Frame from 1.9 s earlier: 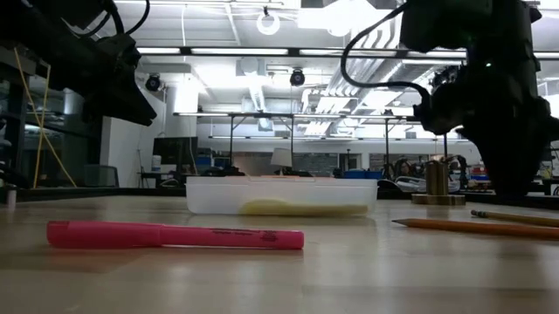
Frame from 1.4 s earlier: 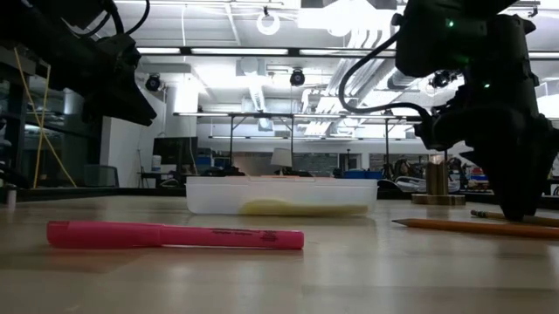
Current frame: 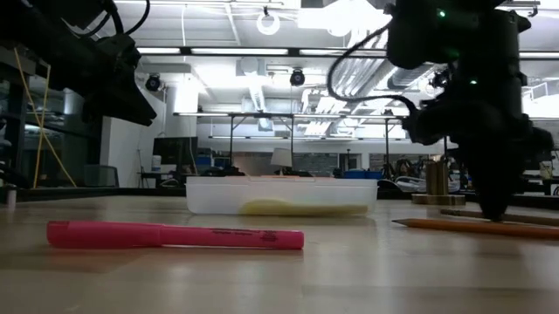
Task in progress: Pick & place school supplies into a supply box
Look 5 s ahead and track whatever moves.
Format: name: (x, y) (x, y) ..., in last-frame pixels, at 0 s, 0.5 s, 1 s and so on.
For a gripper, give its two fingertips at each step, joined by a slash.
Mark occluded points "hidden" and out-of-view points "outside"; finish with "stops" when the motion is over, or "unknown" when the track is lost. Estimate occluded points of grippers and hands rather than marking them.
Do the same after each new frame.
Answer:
yellow pencil: (529, 219) (485, 183) (458, 116) hidden hidden hidden hidden hidden hidden (305, 12) (299, 49)
robot's right gripper: (483, 221)/(483, 221) (434, 181)/(434, 181) (386, 114)/(386, 114) (346, 55)/(346, 55) (305, 10)/(305, 10) outside outside outside outside outside (266, 7)/(266, 7)

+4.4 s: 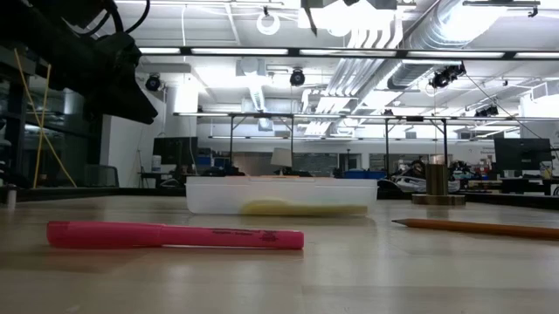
yellow pencil: (306, 5) (300, 41) (294, 78) (290, 112) (289, 137) (289, 153) (291, 158) (291, 166) (291, 174) (298, 185) (305, 196)
translucent plastic supply box: (281, 195) (281, 195) (281, 195) (281, 195) (281, 195) (281, 195) (283, 196) (289, 196) (294, 196) stops
robot's right gripper: outside outside (258, 43)/(258, 43) (265, 80)/(265, 80) (264, 118)/(264, 118) (266, 140)/(266, 140) (270, 144)/(270, 144) (269, 157)/(269, 157) (266, 162)/(266, 162) (265, 172)/(265, 172) (266, 172)/(267, 173)

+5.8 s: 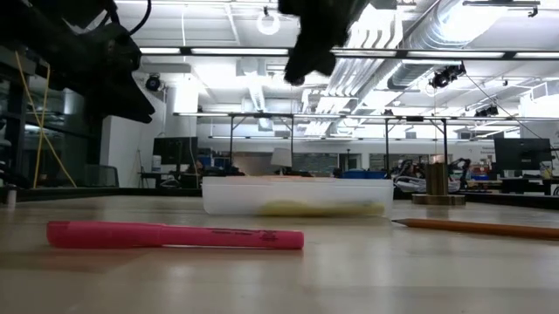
robot's right gripper: (284, 76)/(284, 79) (335, 5)/(334, 11) outside outside outside (538, 22)/(542, 24) outside outside outside outside outside

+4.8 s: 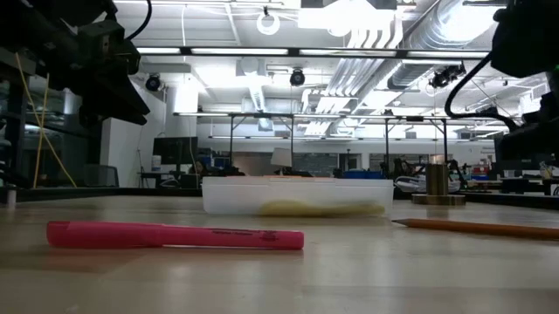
dark pen: hidden hidden hidden (541, 199) (470, 147) (412, 94) (373, 23) hidden hidden hidden hidden
robot's right gripper: outside outside outside (554, 213)/(556, 214) (446, 147)/(447, 147) (395, 100)/(396, 101) (361, 21)/(361, 22) outside outside outside outside

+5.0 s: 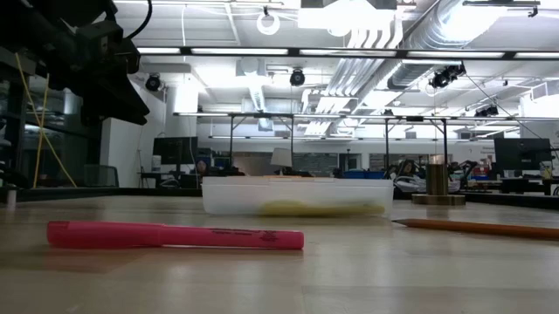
dark pen: hidden hidden hidden hidden hidden hidden (360, 39) (354, 57) (342, 60) (334, 61) (309, 80)
robot's left gripper: (146, 123)/(148, 112) (146, 123)/(148, 112) (146, 123)/(148, 112) (146, 123)/(149, 112) (146, 123)/(149, 112) (146, 123)/(149, 112) (146, 123)/(149, 112) (161, 108)/(162, 97) (170, 99)/(170, 87) (162, 105)/(161, 92) (151, 100)/(150, 87)
robot's right gripper: outside outside outside outside outside outside (351, 33)/(352, 34) (344, 54)/(345, 55) (328, 50)/(329, 51) (325, 54)/(325, 55) (300, 78)/(301, 79)

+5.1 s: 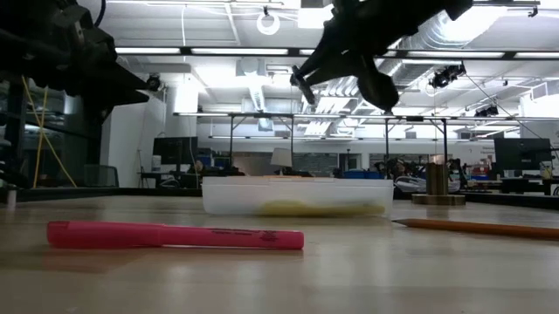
dark pen: (303, 85) (280, 105) (285, 116) (290, 124) (293, 137) (295, 163) (300, 180) (305, 197) (307, 204) stops
robot's left gripper: (149, 101)/(147, 88) (143, 109)/(142, 97) (143, 110)/(141, 97) (143, 110)/(141, 97) (143, 110)/(142, 97) (143, 109)/(142, 97) (144, 109)/(142, 96) (144, 109)/(142, 96) (143, 109)/(141, 97) (140, 113)/(138, 101) (139, 113)/(137, 100)
robot's right gripper: (295, 79)/(295, 80) (269, 96)/(270, 97) (276, 120)/(276, 120) (283, 122)/(283, 122) (285, 138)/(285, 138) (288, 170)/(288, 170) (291, 181)/(291, 181) (290, 180)/(291, 180) (284, 120)/(286, 122) (277, 37)/(277, 43) outside

